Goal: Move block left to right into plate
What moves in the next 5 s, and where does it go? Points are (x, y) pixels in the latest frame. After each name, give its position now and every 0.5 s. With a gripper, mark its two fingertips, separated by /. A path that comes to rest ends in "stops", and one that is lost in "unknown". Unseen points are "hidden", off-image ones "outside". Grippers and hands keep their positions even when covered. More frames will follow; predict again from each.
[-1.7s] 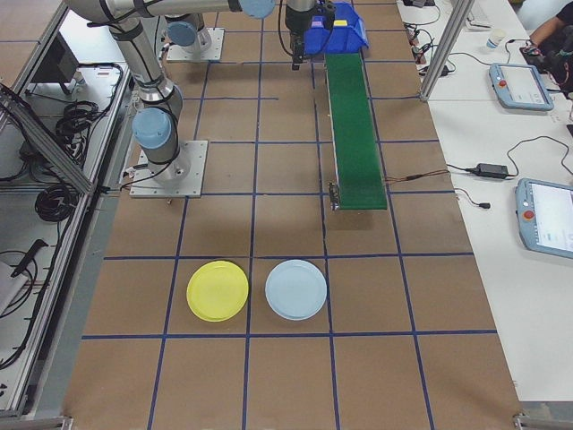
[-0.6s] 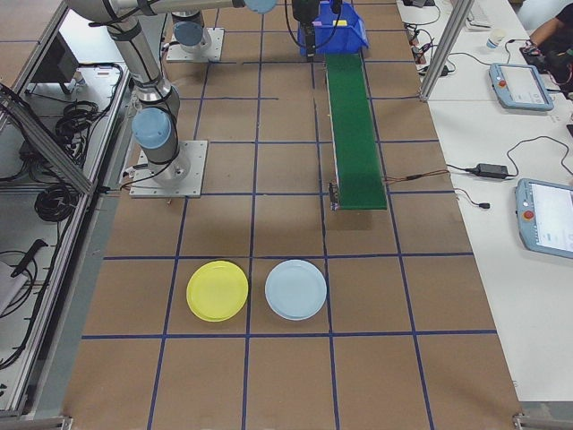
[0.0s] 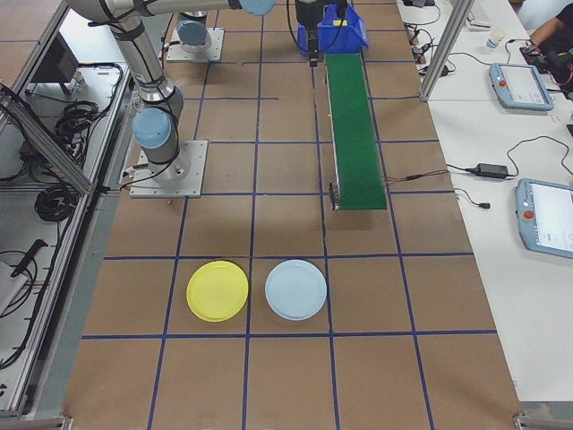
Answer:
purple block: hidden hidden hidden hidden hidden hidden hidden (344, 59) (344, 62) (345, 66) (346, 71)
robot's left gripper: (323, 6)/(325, 17) (321, 24)/(323, 34) (316, 38)/(317, 39) (320, 29)/(320, 30) (330, 11)/(330, 12) (343, 31)/(343, 32) (347, 47)/(347, 54) (344, 51)/(344, 62) (340, 21)/(340, 33) (338, 5)/(339, 17) (341, 15)/(342, 26)

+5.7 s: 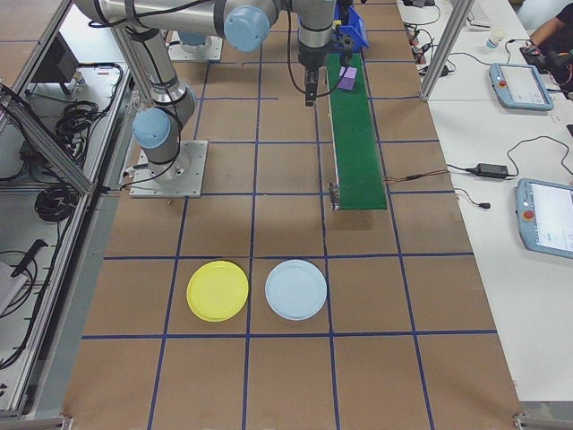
purple block: (347, 78) (348, 82) (349, 87) (350, 92) (350, 98) (351, 104) (352, 110) (353, 117) (353, 123) (354, 130) (354, 136)
yellow block: hidden hidden (339, 13) (341, 29) (343, 46) (344, 55) (345, 61) (345, 66) (346, 71) (347, 75) (348, 81)
robot's left gripper: (344, 34)/(344, 38) (344, 31)/(344, 34) (343, 16)/(344, 19) (344, 26)/(344, 30) (348, 47)/(347, 56) (348, 49)/(347, 61) (339, 19)/(338, 31) outside outside stops
robot's right gripper: (306, 84)/(304, 107) (307, 111)/(298, 136) (310, 116)/(303, 144) (325, 138)/(320, 166) (330, 153)/(326, 180) (327, 154)/(323, 180) (336, 155)/(332, 182) (367, 152)/(364, 179) (367, 137)/(364, 162) (363, 127)/(359, 152) (364, 123)/(359, 147)

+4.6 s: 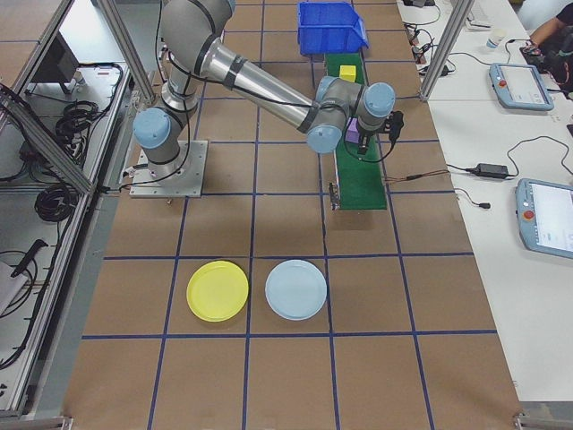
purple block: (354, 131) (354, 137) (355, 143) (356, 153) (352, 181) (329, 234) (312, 266) (299, 281) stops
yellow block: (347, 76) (348, 81) (349, 87) (350, 92) (351, 98) (351, 103) (352, 110) (353, 116) (354, 123) (355, 129) (355, 135)
robot's right gripper: (364, 126)/(359, 151) (364, 124)/(359, 148) (358, 137)/(354, 153) (355, 150)/(354, 155) (353, 185)/(353, 190) (320, 251)/(321, 257) (292, 273)/(295, 289) (288, 273)/(294, 303) (293, 273)/(297, 304) (324, 240)/(329, 269) (354, 181)/(355, 207)

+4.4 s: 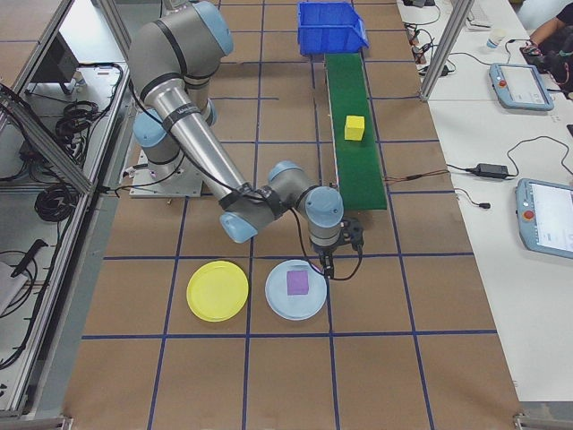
yellow block: (355, 128) (355, 134) (356, 141) (356, 147) (357, 153) (358, 159) (346, 193) (293, 232) (226, 270) (216, 282) (209, 291)
robot's right gripper: (319, 247)/(323, 276) (351, 190)/(353, 216) (359, 144)/(359, 168) (362, 130)/(360, 154) (357, 149)/(355, 165) (354, 163)/(353, 171) (342, 197)/(342, 206) (281, 240)/(280, 250) (215, 266)/(213, 279) (199, 280)/(197, 300) (199, 281)/(197, 311)

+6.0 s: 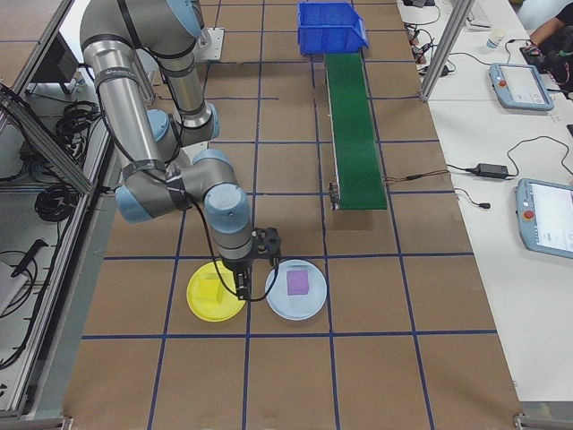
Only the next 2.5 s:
robot's right gripper: (237, 265)/(239, 296) (287, 183)/(290, 210) (312, 109)/(315, 130) (313, 65)/(312, 83) (309, 45)/(307, 62) (306, 43)/(304, 60)

